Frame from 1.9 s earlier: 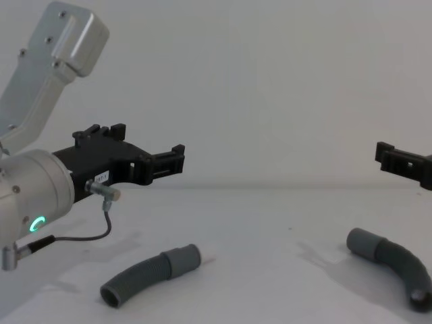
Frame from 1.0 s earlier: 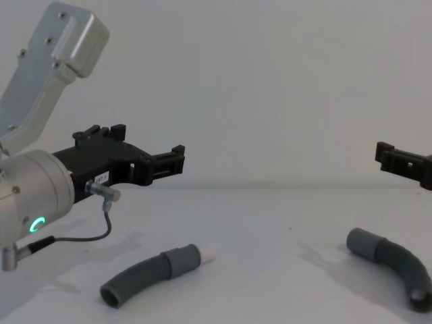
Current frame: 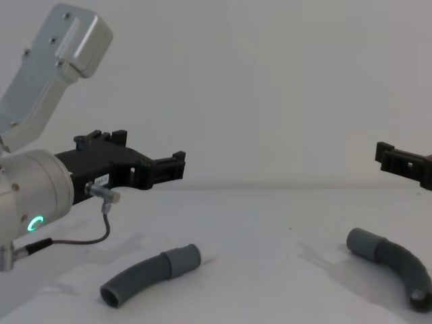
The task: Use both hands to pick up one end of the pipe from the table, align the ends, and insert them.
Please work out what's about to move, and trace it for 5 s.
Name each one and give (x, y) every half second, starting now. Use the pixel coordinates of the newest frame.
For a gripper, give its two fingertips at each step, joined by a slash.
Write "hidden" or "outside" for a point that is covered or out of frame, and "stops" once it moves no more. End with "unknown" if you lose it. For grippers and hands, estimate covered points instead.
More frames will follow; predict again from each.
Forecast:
left gripper: (180, 163)/(121, 139) (186, 184)/(130, 157) (194, 209)/(143, 178) (193, 231)/(144, 200) (192, 253)/(144, 221) (193, 264)/(146, 233) (195, 271)/(150, 239) (198, 275)/(155, 245) (194, 273)/(162, 250) (187, 269)/(168, 254) (187, 269)/(168, 254)

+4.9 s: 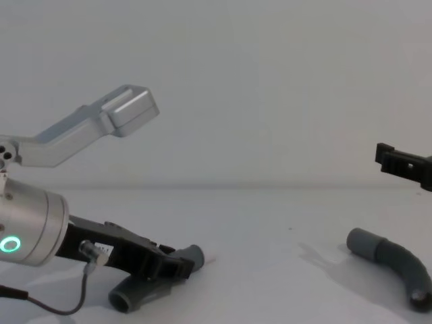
gray hose with white connector: (161, 273) (161, 273) (161, 273) (161, 273) (161, 273) (161, 273) (161, 273) (161, 273) (161, 273) (161, 272) (163, 259)
gray corrugated hose: (396, 262) (396, 262) (396, 262) (396, 262) (396, 262) (396, 262) (395, 262) (395, 262) (394, 262) (392, 260) (389, 246)
left gripper: (187, 269)/(168, 254) (187, 269)/(168, 254) (187, 269)/(168, 254) (187, 269)/(168, 254) (187, 269)/(168, 254) (187, 269)/(168, 254) (187, 269)/(168, 254) (187, 269)/(168, 254) (187, 269)/(168, 254) (187, 267)/(168, 252) (188, 255)/(170, 240)
right gripper: (381, 154)/(431, 138) (377, 182)/(431, 166) (375, 205)/(429, 187) (373, 227)/(426, 207) (371, 249)/(423, 227) (371, 255)/(419, 235) (370, 260)/(415, 242) (369, 266)/(410, 250) (378, 264)/(406, 252) (384, 260)/(402, 252) (380, 247)/(398, 239)

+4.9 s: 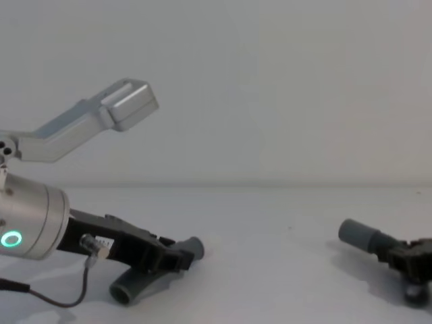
gray hose with white connector: (162, 265) (169, 235) (176, 205) (184, 175) (189, 176) (196, 186) (200, 191) (203, 195) (204, 198) (206, 200) (209, 203)
gray corrugated hose: (390, 253) (383, 220) (375, 186) (368, 153) (371, 189) (373, 200) (374, 204) (374, 210) (374, 218) stops
left gripper: (187, 261)/(168, 246) (193, 232)/(176, 216) (199, 202)/(185, 187) (205, 173)/(193, 157) (209, 176)/(200, 158) (215, 188)/(211, 167) (218, 195)/(214, 173) (221, 199)/(217, 178) (222, 202)/(219, 180) (224, 204)/(220, 182) (227, 207)/(224, 185)
right gripper: (382, 254)/(400, 246) (374, 219)/(392, 211) (365, 184)/(384, 177) (357, 150)/(377, 142) (362, 191)/(379, 177) (365, 203)/(378, 188) (365, 210)/(379, 193) (365, 217)/(379, 200) (365, 224)/(378, 208) stops

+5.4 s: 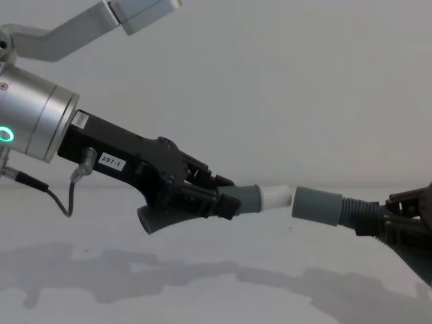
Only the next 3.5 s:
gray hose with white connector: (213, 204) (210, 205) (213, 205) (215, 205) (218, 205) (227, 210) (229, 215) (230, 215)
left gripper: (232, 208)/(227, 186) (228, 209)/(225, 188) (231, 209)/(227, 188) (233, 208)/(229, 188) (236, 208)/(232, 188) (244, 214)/(240, 192) (247, 219)/(242, 196) (248, 218)/(243, 196)

